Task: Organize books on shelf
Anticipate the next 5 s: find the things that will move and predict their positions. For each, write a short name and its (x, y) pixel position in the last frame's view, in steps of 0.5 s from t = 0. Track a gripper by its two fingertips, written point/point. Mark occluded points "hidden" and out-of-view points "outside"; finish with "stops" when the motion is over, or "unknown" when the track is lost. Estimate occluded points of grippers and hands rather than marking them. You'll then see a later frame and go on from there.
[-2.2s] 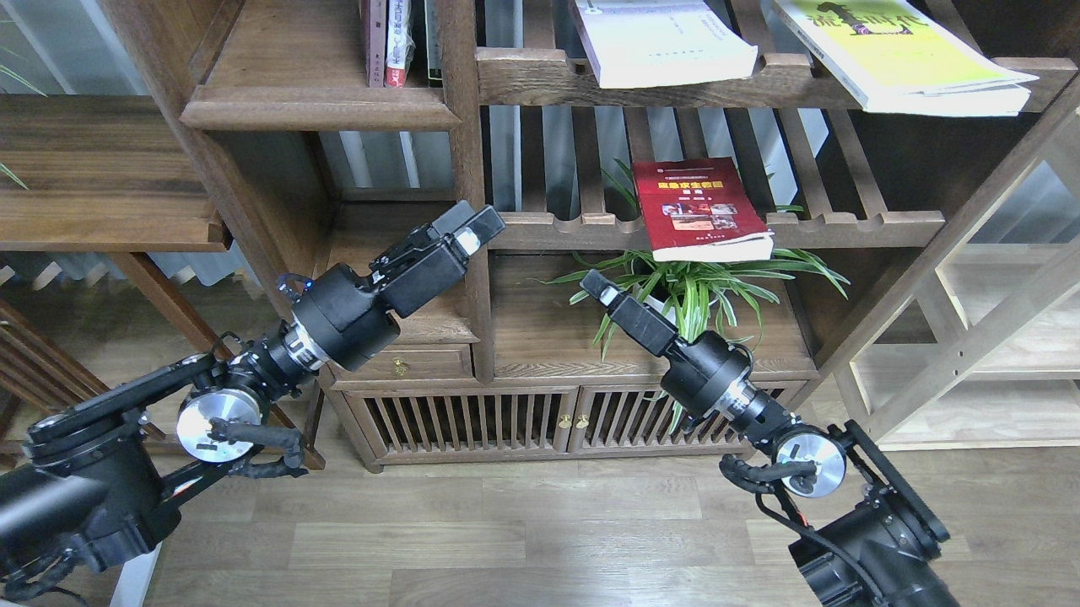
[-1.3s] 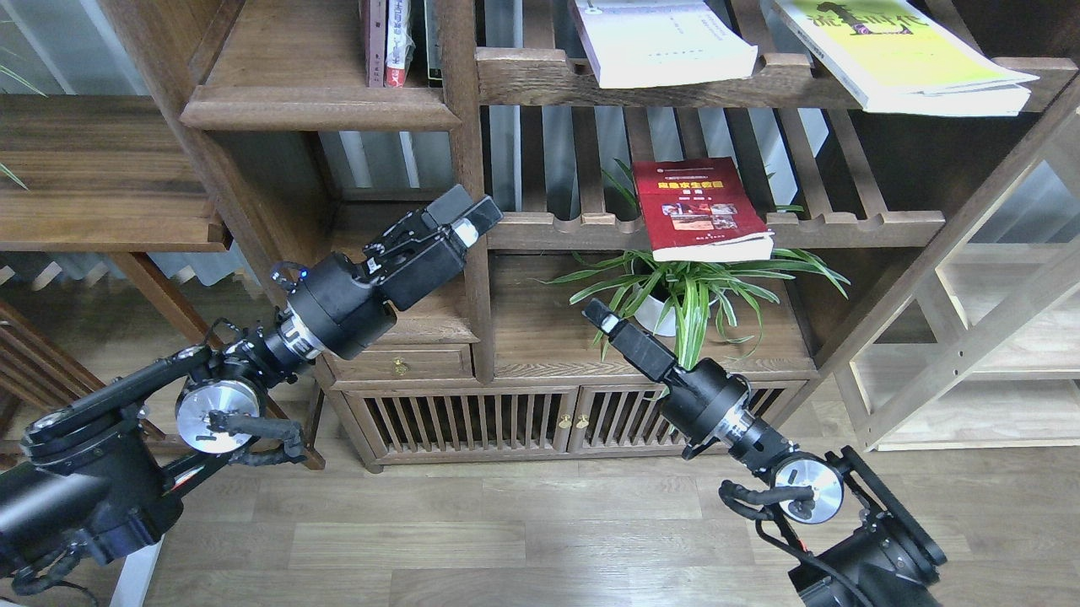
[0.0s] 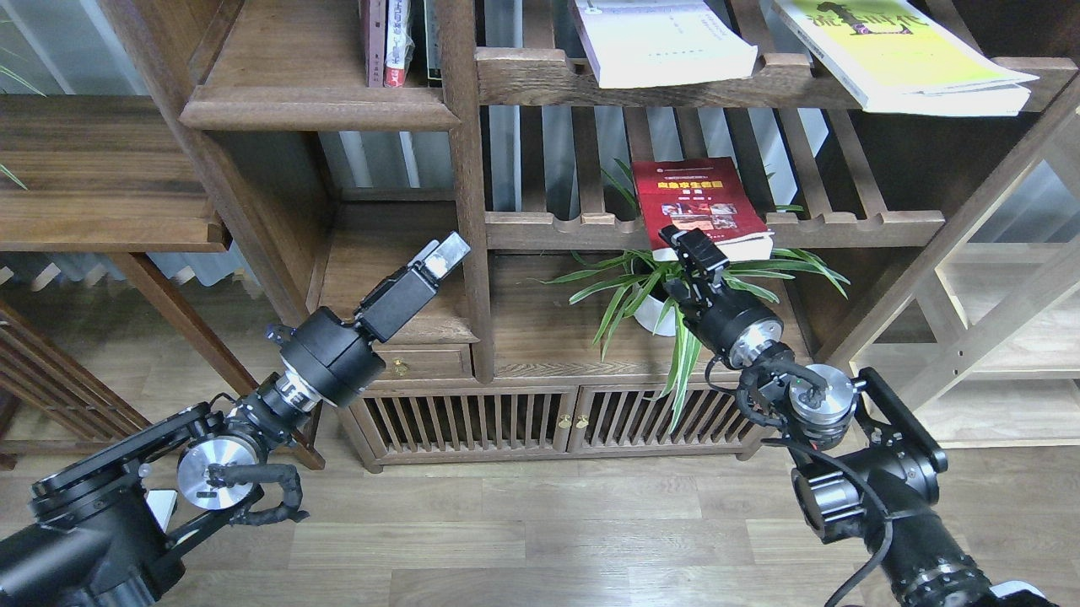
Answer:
red book: (700, 209) (700, 209) (700, 209) (700, 209) (700, 209) (700, 209) (700, 209) (700, 192) (700, 173) (686, 180) (634, 222)
robot's left gripper: (431, 207)/(493, 278) (428, 221)/(489, 291) (433, 230)/(493, 300) (433, 230)/(492, 300) (432, 229)/(492, 299) (430, 230)/(490, 300) (430, 230)/(490, 300) (428, 229)/(488, 298) (406, 217)/(467, 283) (396, 229)/(456, 288) (388, 219)/(449, 273)
robot's right gripper: (698, 250)/(640, 278) (716, 240)/(659, 260) (724, 237)/(669, 252) (724, 242)/(669, 255) (721, 232)/(671, 244) (721, 232)/(685, 240) (721, 230)/(703, 233) (719, 220)/(715, 220) (717, 202)/(714, 202) (709, 206)/(706, 207) (630, 262)/(628, 263)

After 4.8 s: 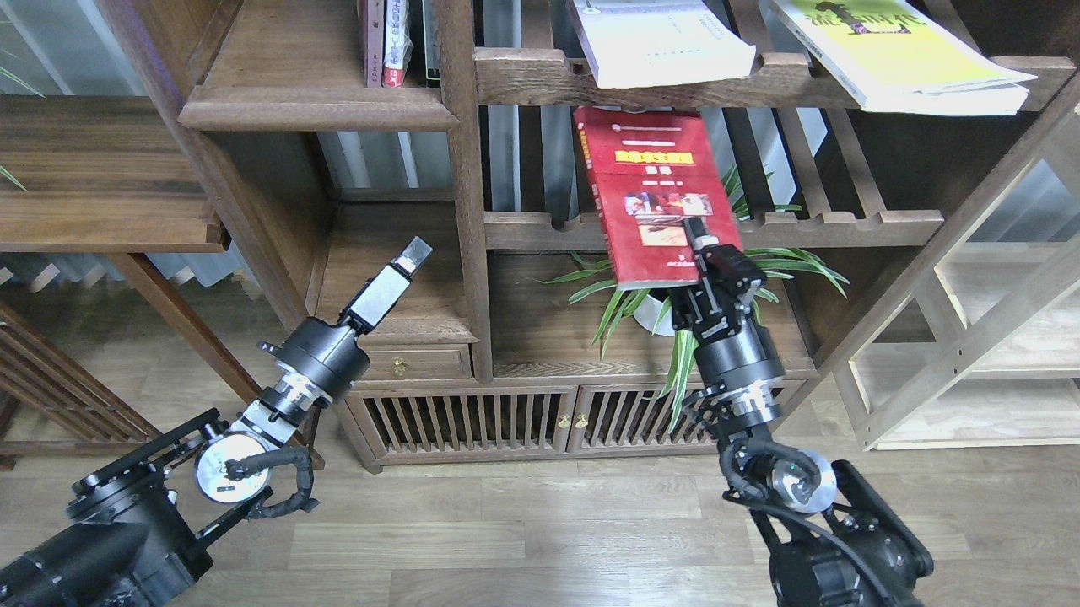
red book: (658, 197) (594, 265) (567, 277) (542, 294) (517, 320) (502, 333) stops
robot's left gripper: (389, 226)/(450, 281) (408, 236)/(464, 293) (453, 238)/(508, 297) (475, 251)/(525, 312) (471, 272)/(512, 331) (468, 278)/(506, 337) (493, 298)/(515, 337) (502, 311)/(505, 316) stops
robot's right gripper: (672, 229)/(669, 229) (621, 289)/(617, 289) (597, 299)/(593, 300) (572, 314)/(566, 317) (550, 336)/(545, 340) (537, 346)/(530, 351) (531, 350)/(524, 355) (531, 350)/(519, 358) (556, 343)/(508, 376) (545, 343)/(509, 371) (540, 358)/(523, 370)

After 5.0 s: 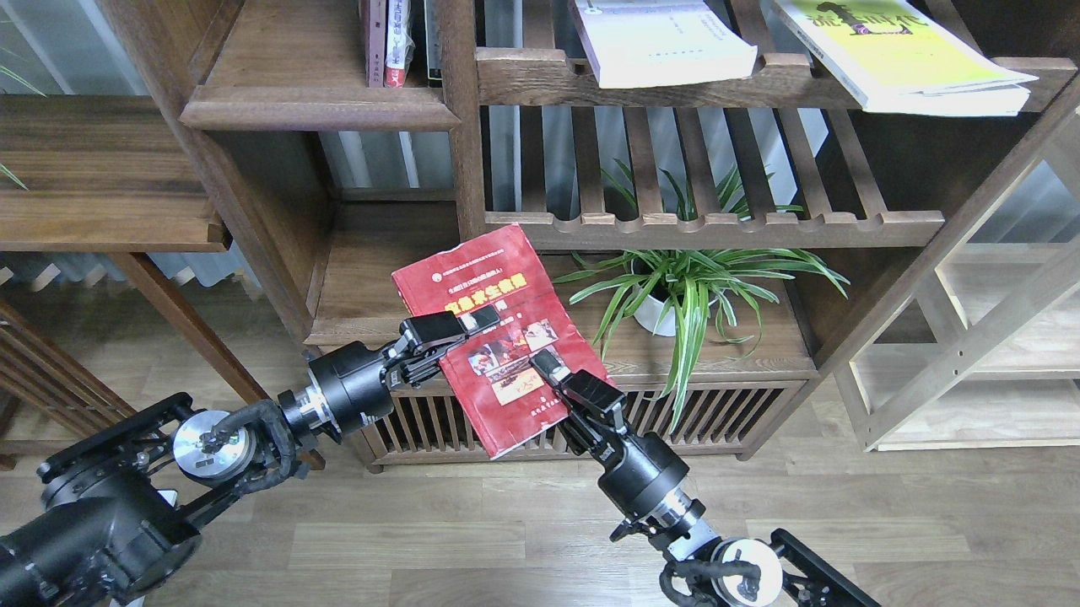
red book: (499, 339) (496, 334) (456, 325) (346, 244) (226, 119) (171, 46) (140, 22) (149, 11) (176, 2) (249, 1) (246, 0)
robot's left gripper: (503, 319)/(505, 322) (502, 316)/(504, 320) (445, 302)/(447, 306) (360, 238)/(361, 240) (226, 76)/(227, 77) outside outside outside outside outside outside
robot's right gripper: (546, 355)/(519, 375) (574, 341)/(520, 381) (598, 320)/(541, 357) (617, 307)/(561, 344) (617, 316)/(565, 358) (615, 299)/(563, 341) (615, 294)/(563, 336) (612, 290)/(560, 333) (610, 294)/(558, 337) (596, 290)/(545, 336) (592, 293)/(541, 339)

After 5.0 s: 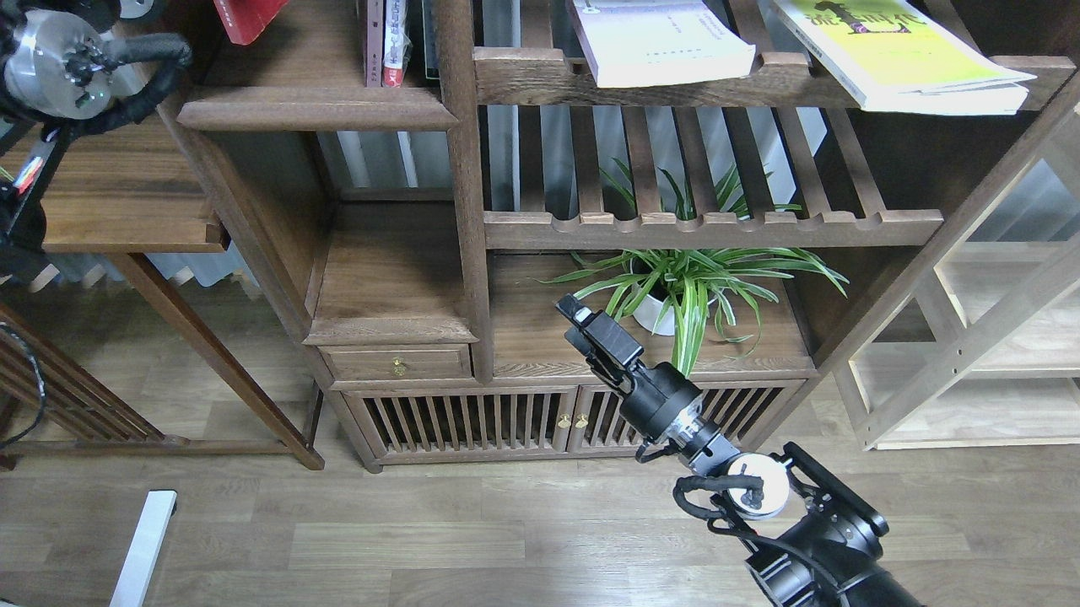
red book: (246, 0) (246, 0) (288, 0) (282, 1) (309, 8) (324, 12) (330, 15) (329, 17) (329, 19) (327, 24) (314, 25)
robot's right gripper: (592, 293)/(541, 339) (597, 291)/(545, 336) (602, 287)/(549, 331) (603, 286)/(550, 329) (606, 285)/(553, 328) (612, 282)/(558, 325) (615, 287)/(560, 329) (616, 288)/(561, 330) (616, 292)/(562, 334) (621, 309)/(566, 351) (629, 316)/(575, 358)

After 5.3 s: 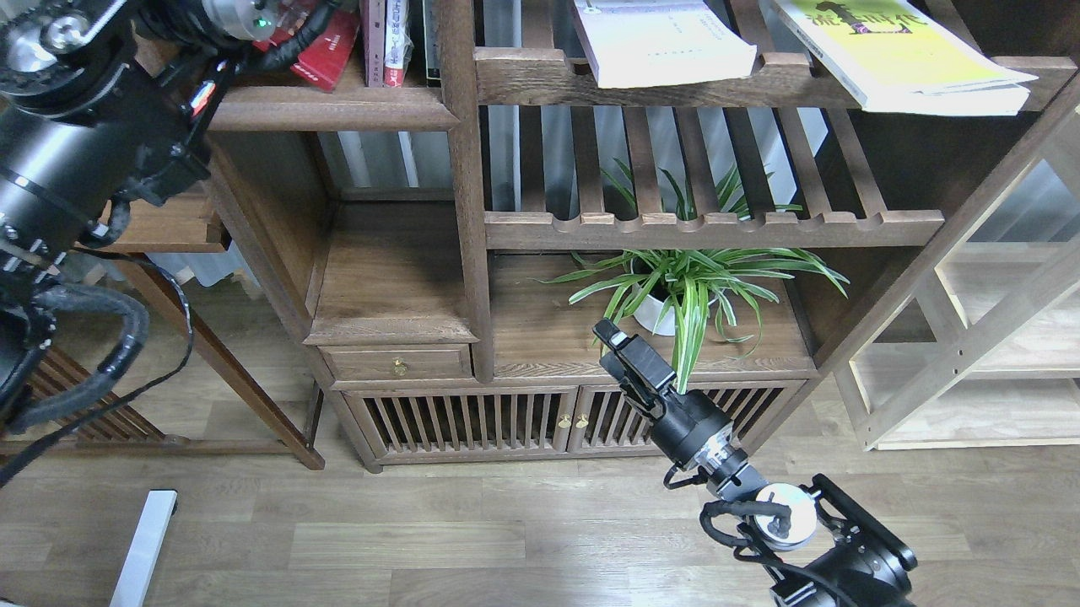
red book: (307, 25) (283, 27) stops
robot's left gripper: outside outside outside outside outside (293, 4)/(387, 79) (397, 85)/(476, 155) (424, 122)/(494, 193) (418, 119)/(489, 190) (411, 119)/(483, 190) (410, 119)/(481, 190)
robot's right gripper: (629, 320)/(576, 363) (626, 316)/(572, 359) (622, 309)/(567, 351) (631, 272)/(574, 314) (683, 173)/(615, 207) (695, 126)/(621, 160) (719, 54)/(637, 90) (730, 50)/(653, 87) (742, 34)/(680, 65) (719, 41)/(693, 54) (718, 74)/(714, 75)

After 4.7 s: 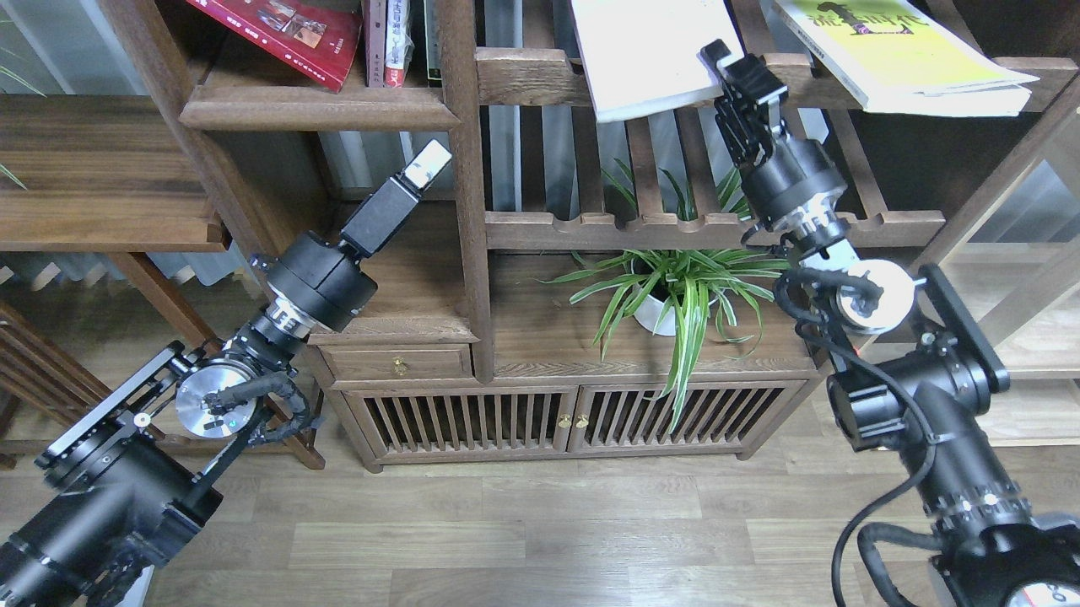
white book: (655, 40) (652, 48) (646, 43) (626, 61) (606, 75) (582, 71) (574, 66) stops
robot's left gripper: (410, 119)/(481, 190) (410, 120)/(481, 192) (409, 128)/(480, 197) (410, 107)/(487, 175) (437, 78)/(512, 153) (464, 61)/(534, 144) (475, 36)/(543, 129) (455, 68)/(515, 155) (482, 40)/(536, 133) (493, 46)/(545, 134) (519, 56)/(565, 140)
robot's right gripper: (709, 60)/(705, 62) (718, 64)/(715, 65) (699, 66)/(695, 67) (684, 97)/(680, 98) (667, 112)/(664, 114) (644, 103)/(640, 104) (628, 108)/(624, 110) (629, 105)/(625, 107) (617, 113)/(613, 115) stops

